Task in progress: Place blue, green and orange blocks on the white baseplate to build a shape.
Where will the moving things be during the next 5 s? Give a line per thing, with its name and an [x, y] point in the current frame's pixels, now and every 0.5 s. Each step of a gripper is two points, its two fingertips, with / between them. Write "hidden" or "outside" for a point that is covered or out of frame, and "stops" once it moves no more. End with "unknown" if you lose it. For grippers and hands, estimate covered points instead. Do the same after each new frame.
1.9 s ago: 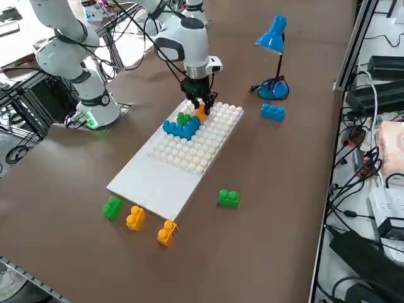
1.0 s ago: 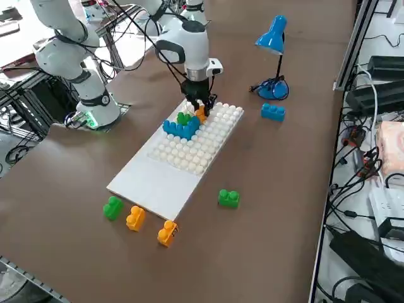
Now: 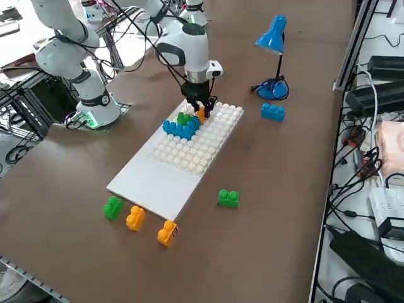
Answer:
gripper: [206, 117]/[199, 115] [206, 117]/[199, 115] [213, 118]/[196, 113] [215, 117]/[197, 112] [215, 108]/[197, 101] [231, 91]/[215, 82] [248, 102]/[234, 90] [253, 106]/[251, 89] [256, 111]/[266, 94] [266, 111]/[282, 97] [269, 112]/[280, 98]

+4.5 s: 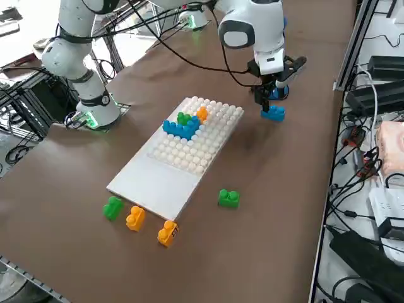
gripper: [266, 111]/[282, 97] [269, 112]/[280, 98] [270, 112]/[276, 98] [267, 115]/[273, 101] [268, 118]/[274, 104] [270, 118]/[275, 106] [270, 119]/[275, 106] [268, 121]/[274, 109] stops

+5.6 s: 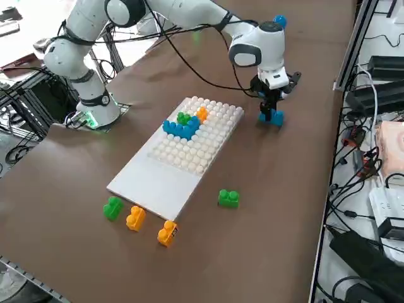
blue three-stud block: [271, 117] [269, 115] [267, 112] [266, 110] [245, 115] [224, 120] [208, 124] stops
gripper: [269, 119]/[273, 113] [270, 119]/[273, 114] [274, 115]/[277, 109] [263, 113]/[266, 107] [229, 118]/[232, 111] [209, 125]/[211, 118] [206, 128]/[209, 121] stops

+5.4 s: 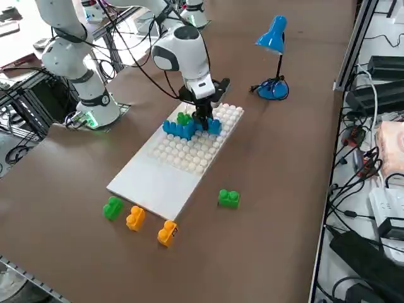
gripper: [207, 129]/[210, 122] [207, 128]/[211, 122] [207, 128]/[211, 122] [207, 130]/[210, 124] [206, 131]/[210, 125] [209, 133]/[216, 122] [214, 121]/[223, 106] [211, 99]/[221, 82] [194, 82]/[208, 63] [188, 69]/[204, 52] [191, 70]/[206, 53]

